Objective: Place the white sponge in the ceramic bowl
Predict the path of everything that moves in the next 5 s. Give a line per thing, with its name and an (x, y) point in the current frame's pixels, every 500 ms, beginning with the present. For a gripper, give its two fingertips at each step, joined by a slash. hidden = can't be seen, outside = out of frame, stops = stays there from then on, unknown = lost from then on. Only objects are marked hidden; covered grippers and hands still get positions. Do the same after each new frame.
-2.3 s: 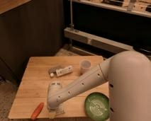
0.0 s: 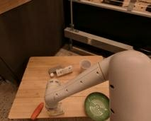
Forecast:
robot's right gripper: (50, 108)/(50, 113) (51, 107)/(50, 113) (51, 107)/(51, 112) (51, 107)/(51, 112) (51, 107)/(51, 112) (51, 107)/(51, 112) (51, 107)/(51, 112) (51, 107)/(51, 112) (51, 107)/(51, 112) (52, 106)/(51, 112) (51, 105)/(51, 112)

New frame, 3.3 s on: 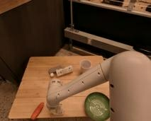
robot's right gripper: (51, 107)/(51, 112) (51, 107)/(51, 112) (51, 107)/(51, 112) (51, 106)/(51, 111) (51, 102)/(51, 113) (52, 99)/(51, 115) (52, 99)/(51, 115) (50, 100)/(50, 116) (50, 102)/(50, 117) (49, 101)/(50, 117) (49, 101)/(52, 116)

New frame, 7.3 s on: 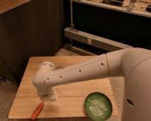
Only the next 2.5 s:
white patterned sponge: (48, 96) (49, 88) (65, 88) (81, 89) (91, 94) (99, 100)
robot's right gripper: (44, 98)/(44, 99) (45, 88)/(45, 89) (58, 85)/(58, 86) (76, 85)/(76, 87) (94, 91)/(93, 92) (96, 96)/(96, 97)

